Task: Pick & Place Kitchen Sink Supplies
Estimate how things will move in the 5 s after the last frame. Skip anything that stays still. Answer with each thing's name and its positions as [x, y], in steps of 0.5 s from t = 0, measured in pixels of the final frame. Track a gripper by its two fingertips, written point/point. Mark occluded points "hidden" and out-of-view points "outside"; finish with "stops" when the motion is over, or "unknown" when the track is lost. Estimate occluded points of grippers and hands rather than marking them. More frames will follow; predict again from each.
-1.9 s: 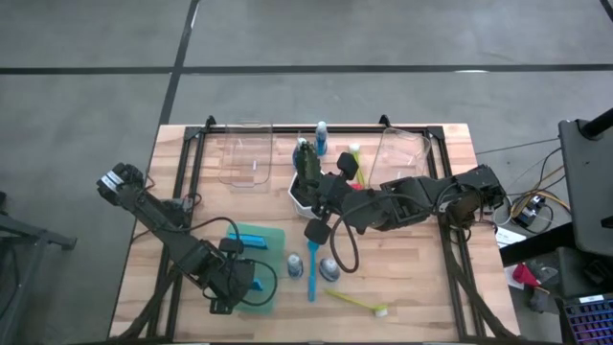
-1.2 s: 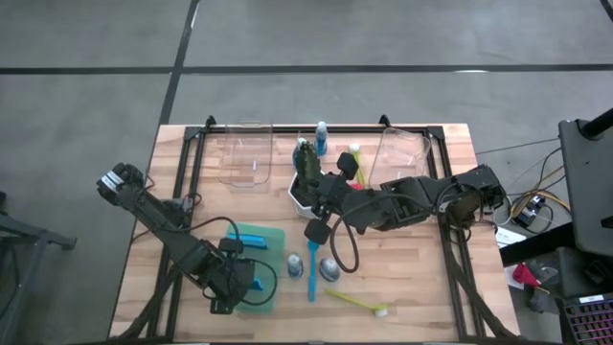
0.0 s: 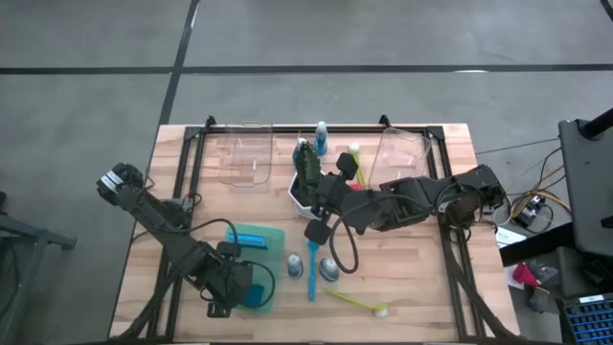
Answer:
blue dish soap bottle: [329, 270] [329, 270] [329, 270] [329, 270] [329, 270] [329, 270] [329, 270] [329, 270] [329, 270] [328, 270] [335, 259]
robot's left gripper: [236, 281]/[235, 293] [244, 267]/[245, 278] [254, 218]/[259, 227] [248, 199]/[252, 208] [264, 190]/[267, 201] [268, 178]/[271, 189] stops
robot's right gripper: [297, 190]/[301, 182] [297, 185]/[301, 177] [297, 172]/[301, 165] [297, 164]/[301, 158] [321, 198]/[323, 193] [341, 252]/[348, 242] [334, 266]/[344, 252] [327, 275]/[335, 261] [328, 272]/[337, 261] [329, 267]/[335, 261] [340, 255]/[345, 249]

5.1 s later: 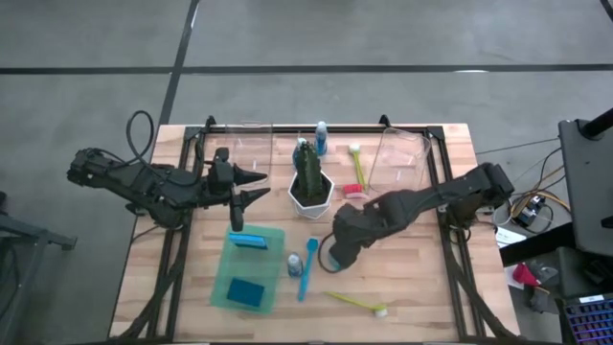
blue dish soap bottle: [339, 254] [355, 209] [370, 152] [393, 129] [411, 145] [414, 151] [420, 164] stops
robot's right gripper: [344, 249]/[350, 243] [361, 205]/[368, 200] [378, 147]/[387, 145] [399, 115]/[408, 114] [409, 138]/[418, 137] [414, 146]/[423, 145] [417, 155]/[426, 156] [417, 149]/[425, 150] [417, 150]/[426, 152] [414, 149]/[429, 151] [410, 138]/[426, 139]

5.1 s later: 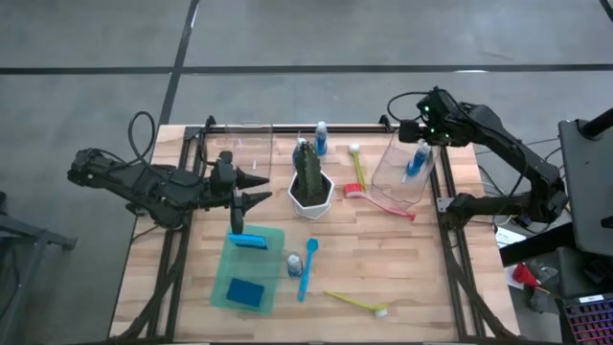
blue dish soap bottle: [295, 266] [295, 266] [295, 266] [295, 266] [295, 266] [295, 266] [295, 266] [296, 266] [300, 259] [318, 247] [351, 237]
robot's left gripper: [269, 181]/[271, 192] [277, 204]/[278, 216] [281, 226]/[281, 238] [279, 219]/[280, 230] [272, 200]/[275, 210] [272, 201]/[276, 209] [272, 200]/[275, 209] [272, 200]/[275, 209] [272, 200]/[275, 210] [276, 193]/[278, 203] [261, 174]/[261, 184]
robot's right gripper: [408, 137]/[424, 138] [377, 151]/[387, 149] [365, 184]/[373, 180] [344, 243]/[349, 231] [310, 261]/[311, 243] [294, 269]/[293, 247] [290, 272]/[290, 254] [289, 264]/[290, 253] [293, 252]/[294, 242] [318, 239]/[320, 230] [346, 225]/[349, 217]

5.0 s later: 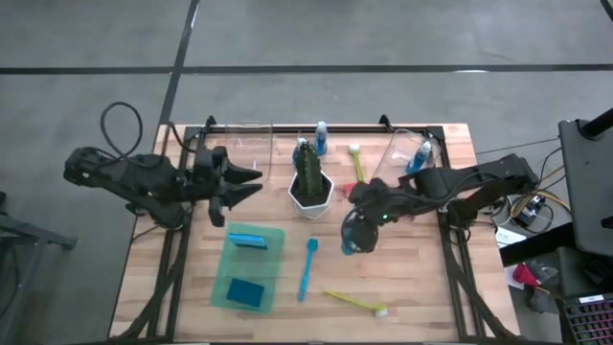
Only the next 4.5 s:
blue dish soap bottle: [351, 237] [367, 204] [377, 182] [388, 159] [398, 137] [398, 141] [397, 147] [395, 152] stops
robot's left gripper: [261, 174]/[261, 184] [254, 169]/[254, 179] [255, 169]/[255, 179] [253, 161]/[255, 171] [252, 160]/[254, 169] [252, 158]/[254, 168] stops
robot's right gripper: [346, 225]/[349, 217] [364, 195]/[369, 188] [388, 142]/[394, 135] [390, 121]/[396, 115] [394, 128]/[400, 123] [396, 131]/[402, 126] [394, 136]/[400, 131] [391, 143]/[397, 138] [390, 142]/[397, 137] [395, 142]/[404, 136]

